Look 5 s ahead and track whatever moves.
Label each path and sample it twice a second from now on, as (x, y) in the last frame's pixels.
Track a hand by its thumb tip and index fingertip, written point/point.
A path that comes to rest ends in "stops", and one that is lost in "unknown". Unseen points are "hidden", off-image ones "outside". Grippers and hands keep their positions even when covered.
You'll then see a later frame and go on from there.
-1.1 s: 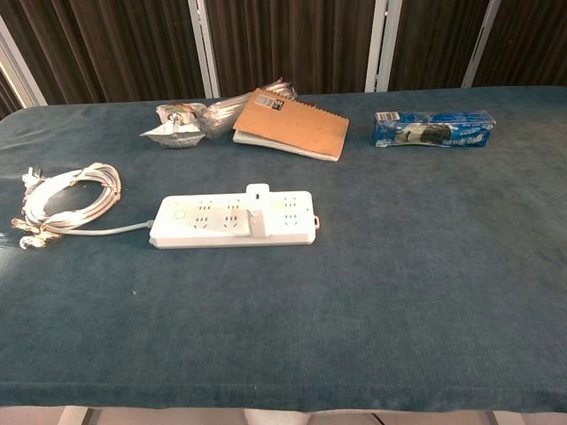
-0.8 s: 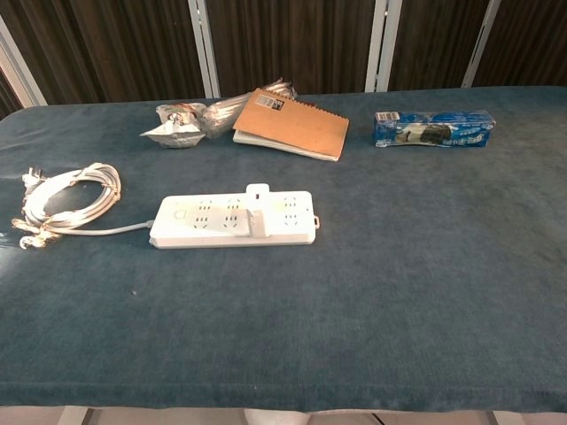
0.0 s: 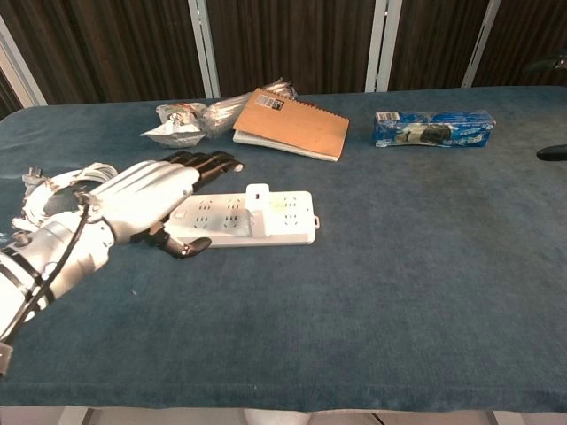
white charger plug: (258, 210) (258, 210) (258, 210) (258, 210) (256, 209) (254, 211) (256, 215) (258, 213) (236, 191) (147, 187) (20, 238)
left robot hand: (209, 241)/(242, 166) (245, 244)/(277, 174) (257, 241)/(282, 170) (265, 238)/(284, 174) (265, 235)/(278, 190) (263, 237)/(276, 192) (266, 240)/(279, 196) (266, 239)/(281, 194) (244, 220)/(260, 172) (161, 218)/(176, 160) (40, 261)/(50, 184)
right robot hand: (539, 154)/(524, 69) (525, 143)/(515, 69) (521, 143)/(509, 71) (514, 148)/(500, 76) (491, 162)/(467, 97) (423, 198)/(374, 167) (367, 240)/(313, 215) (355, 252)/(304, 226) (360, 227)/(309, 196) (414, 172)/(363, 126) (513, 135)/(466, 63)

